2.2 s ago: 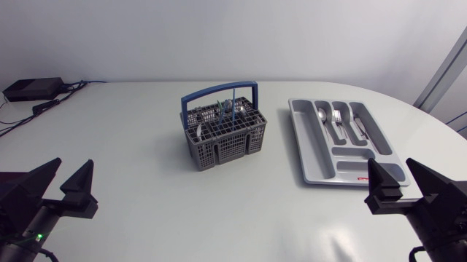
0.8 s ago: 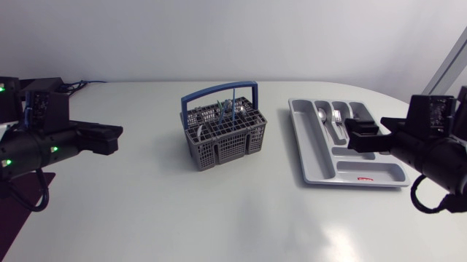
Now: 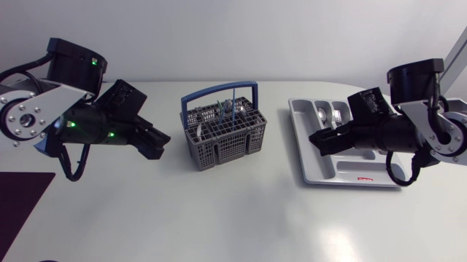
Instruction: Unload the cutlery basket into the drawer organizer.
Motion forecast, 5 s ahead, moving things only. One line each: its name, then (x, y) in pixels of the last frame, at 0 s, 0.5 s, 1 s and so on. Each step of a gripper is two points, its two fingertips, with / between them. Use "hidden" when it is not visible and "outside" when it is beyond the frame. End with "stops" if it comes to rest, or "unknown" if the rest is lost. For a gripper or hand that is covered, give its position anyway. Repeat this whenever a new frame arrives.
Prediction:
white plastic spoon: (201, 143) (201, 143) hidden hidden hidden hidden hidden hidden hidden hidden (247, 128)
robot's left gripper: (153, 131)/(174, 148) (169, 128)/(190, 147) (186, 119)/(206, 137) (191, 125)/(205, 139) (195, 131)/(203, 138) (197, 131)/(201, 134) (202, 129)/(204, 131) (200, 117)/(203, 120) (190, 91)/(194, 94) (211, 92)/(215, 94) (236, 111)/(239, 112)
robot's right gripper: (307, 140)/(336, 132) (298, 143)/(325, 134) (298, 144)/(325, 135) (297, 143)/(325, 134) (297, 143)/(325, 134) (297, 143)/(325, 133) (297, 143)/(324, 133) (290, 142)/(317, 130) (284, 138)/(314, 119) (273, 138)/(304, 113) (252, 137)/(280, 112)

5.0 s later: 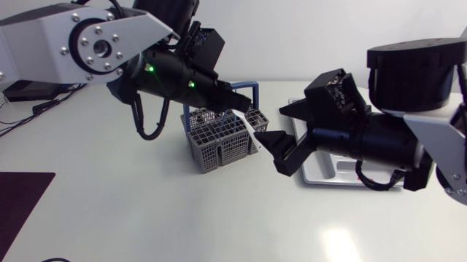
white plastic spoon: (247, 128) (252, 129) (256, 130) (256, 130) (252, 139) (242, 180) (237, 201) (236, 201) (236, 201) (236, 202) (239, 207)
robot's left gripper: (236, 111)/(239, 112) (243, 113)/(246, 114) (244, 115)/(247, 116) (243, 115)/(247, 117) (240, 113)/(247, 116) (235, 111)/(243, 114) (192, 116)/(208, 125) (166, 138)/(186, 155) (158, 140)/(179, 159) (157, 145)/(178, 165) (156, 145)/(177, 165)
robot's right gripper: (252, 137)/(280, 112) (244, 135)/(268, 114) (246, 128)/(258, 118) (246, 130)/(251, 125) (249, 131)/(253, 127) (247, 150)/(255, 141) (248, 184)/(262, 165) (229, 207)/(241, 186) (232, 209)/(240, 194) (231, 205)/(235, 197) (232, 207)/(234, 203)

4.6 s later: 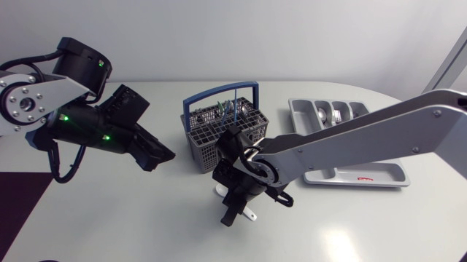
grey cutlery basket with blue handle: (225, 132) (225, 132) (225, 132) (225, 132) (225, 132) (225, 132) (225, 132) (225, 132) (225, 132) (214, 136) (205, 138)
white plastic spoon: (236, 202) (240, 209) (283, 194) (342, 180) (361, 179) stops
blue chopstick: (222, 127) (222, 127) (222, 127) (222, 127) (222, 127) (222, 127) (222, 127) (222, 127) (221, 127) (208, 133) (199, 136)
blue chopstick: (235, 119) (235, 119) (235, 119) (235, 119) (235, 119) (235, 119) (235, 119) (235, 119) (235, 119) (223, 126) (215, 130)
robot's left gripper: (157, 147)/(178, 166) (156, 147)/(177, 167) (154, 148)/(175, 169) (154, 151)/(175, 172) (157, 151)/(178, 174) (159, 151)/(179, 174) (158, 150)/(179, 171) (160, 148)/(182, 163) (171, 144)/(192, 155) (169, 135)/(191, 144) (145, 130)/(166, 137)
robot's right gripper: (231, 205)/(235, 198) (233, 209)/(235, 205) (270, 197)/(271, 194) (341, 183)/(342, 180) (363, 175)/(363, 174) (356, 181)/(355, 176) (354, 164)/(357, 136) (286, 136)/(300, 119) (272, 117)/(278, 115) (257, 131)/(261, 128) (262, 141)/(272, 135)

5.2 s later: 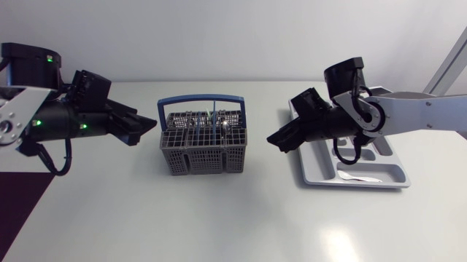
blue chopstick: (198, 136) (198, 136) (198, 136) (198, 136) (198, 136) (198, 135) (198, 136) (196, 135) (192, 129) (191, 123) (202, 124)
robot's left gripper: (139, 117)/(163, 132) (169, 121)/(194, 144) (189, 130)/(211, 151) (190, 126)/(210, 142) (196, 124)/(207, 132) (201, 126)/(205, 129) (202, 126)/(205, 129) (198, 121)/(201, 124) (193, 115)/(197, 118) (191, 117)/(195, 120) (207, 107)/(209, 108)
robot's right gripper: (267, 141)/(281, 132) (268, 147)/(284, 136) (255, 153)/(270, 138) (245, 162)/(259, 144) (245, 164)/(258, 145) (246, 166)/(258, 147) (247, 168)/(259, 149) (246, 169)/(257, 150) (239, 172)/(251, 151) (238, 159)/(251, 135) (233, 164)/(244, 139)

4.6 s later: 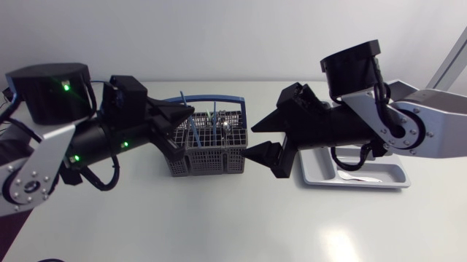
blue chopstick: (191, 122) (204, 124) (217, 127) (223, 130) (226, 131) (227, 132) (247, 142) (309, 124) (312, 135) (306, 143) (309, 144)
robot's left gripper: (193, 115)/(197, 117) (210, 110)/(212, 112) (219, 118)/(222, 119) (225, 120)/(227, 121) (229, 121)/(231, 122) (228, 119)/(234, 122) (201, 81)/(218, 82) (179, 86)/(197, 95) (186, 111)/(204, 133) (197, 119)/(216, 145) (205, 119)/(224, 144)
robot's right gripper: (239, 156)/(252, 131) (232, 167)/(242, 143) (223, 154)/(234, 137) (223, 148)/(230, 138) (221, 147)/(224, 142) (223, 148)/(224, 148) (244, 158)/(244, 158) (304, 137)/(305, 137) (315, 139)/(315, 139) (305, 148)/(310, 147) (301, 137)/(324, 136)

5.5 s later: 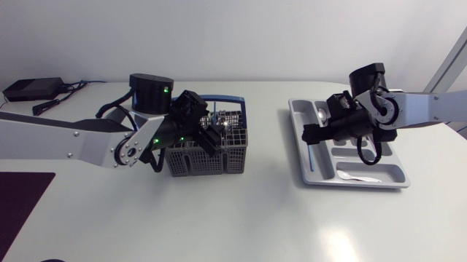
blue chopstick: (215, 130) (215, 130) (214, 131) (214, 132) (211, 129) (210, 115) (208, 108) (219, 105) (229, 114) (232, 116) (232, 116)
robot's left gripper: (209, 117)/(228, 136) (214, 120)/(227, 132) (219, 120)/(225, 126) (218, 118)/(223, 121) (216, 119)/(219, 122) (215, 98)/(220, 102) (214, 98)/(219, 102) (227, 96)/(231, 98) (236, 103)/(240, 105) (239, 105)/(243, 107) (240, 104)/(244, 106)
robot's right gripper: (301, 140)/(326, 137) (300, 139)/(325, 136) (274, 150)/(295, 136) (270, 154)/(288, 136) (264, 163)/(281, 143) (259, 160)/(276, 137) (254, 157)/(270, 129) (248, 149)/(261, 125) (233, 149)/(244, 128) (228, 141)/(234, 131) (229, 140)/(230, 139)

